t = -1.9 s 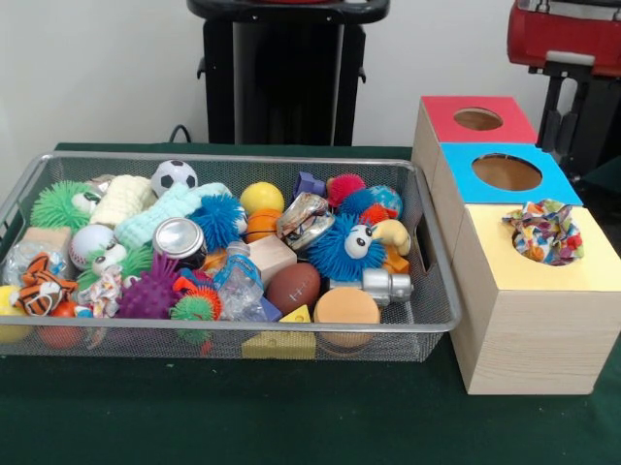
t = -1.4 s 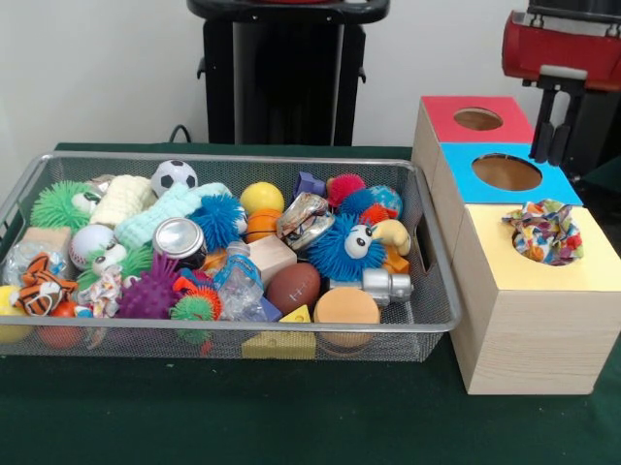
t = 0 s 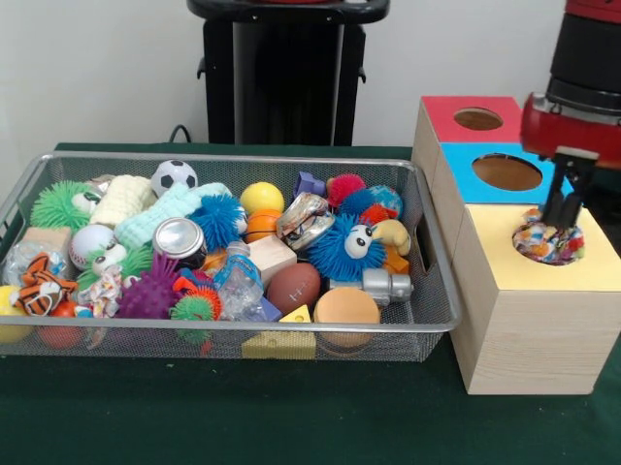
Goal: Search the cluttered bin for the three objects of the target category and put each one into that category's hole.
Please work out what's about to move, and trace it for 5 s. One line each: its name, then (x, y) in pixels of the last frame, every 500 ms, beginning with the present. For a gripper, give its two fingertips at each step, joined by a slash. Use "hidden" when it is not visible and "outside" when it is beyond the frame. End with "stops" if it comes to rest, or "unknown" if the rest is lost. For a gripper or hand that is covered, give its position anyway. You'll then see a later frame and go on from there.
gripper: (549, 221)/(549, 221) (590, 211)/(590, 211) (548, 228)/(548, 228) (513, 243)/(513, 243) (551, 264)/(551, 264) (563, 266)/(563, 266) (563, 251)/(563, 251) (581, 156)/(581, 156) (581, 140)/(581, 140) (561, 144)/(561, 144) (544, 155)/(544, 155)

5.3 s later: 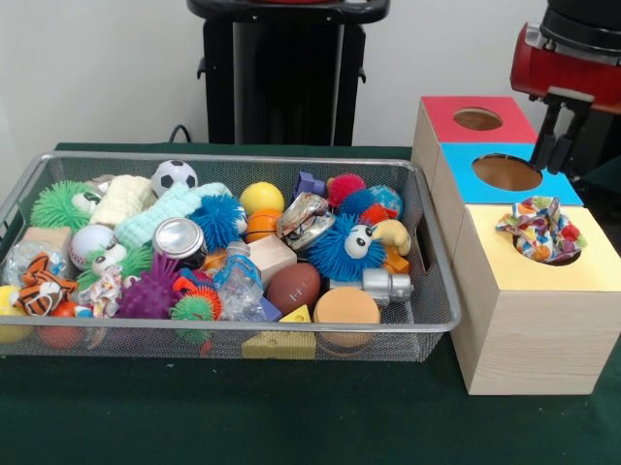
crumpled multicolored paper: (542, 231) (542, 231) (542, 231) (542, 231) (542, 231) (542, 233) (540, 237) (538, 251) hidden hidden hidden
gripper: (540, 164)/(540, 164) (531, 162)/(531, 162) (538, 167)/(538, 167) (548, 195)/(548, 195) (545, 215)/(545, 215) (545, 219)/(545, 219) (542, 227)/(542, 227) (535, 260)/(535, 260) (520, 297)/(520, 297) (527, 290)/(527, 290) (565, 214)/(565, 214)

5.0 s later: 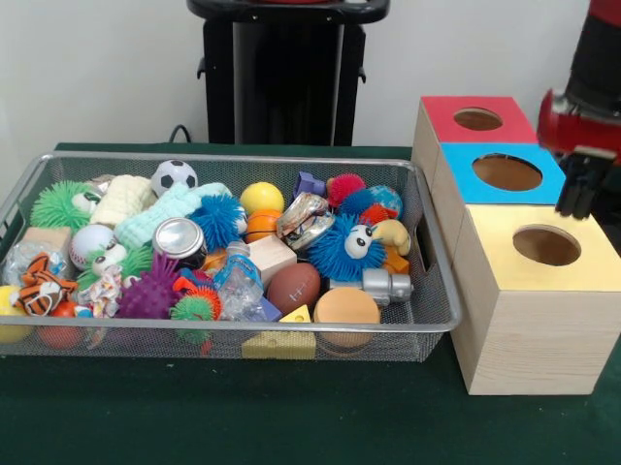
gripper: (565, 213)/(565, 213) (606, 166)/(606, 166) (558, 154)/(558, 154) (450, 143)/(450, 143) (454, 153)/(427, 148) (467, 155)/(413, 149) (419, 158)/(366, 152) (385, 161)/(332, 154) (369, 151)/(316, 143) (332, 155)/(281, 147) (297, 187)/(248, 179)

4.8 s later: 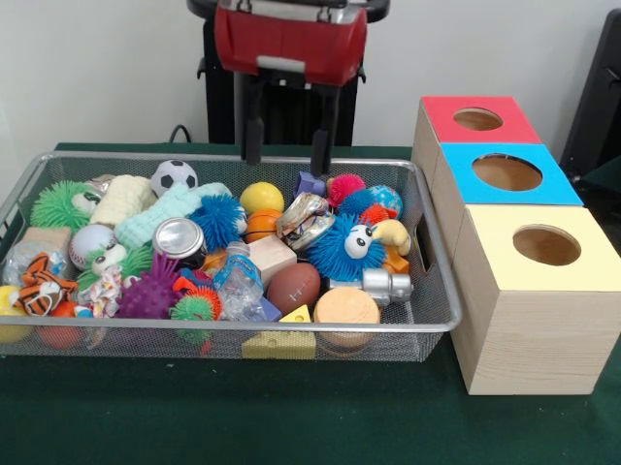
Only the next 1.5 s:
gripper: (303, 168)/(253, 160) (306, 218)/(260, 211) (296, 233)/(254, 227) (237, 196)/(196, 189)

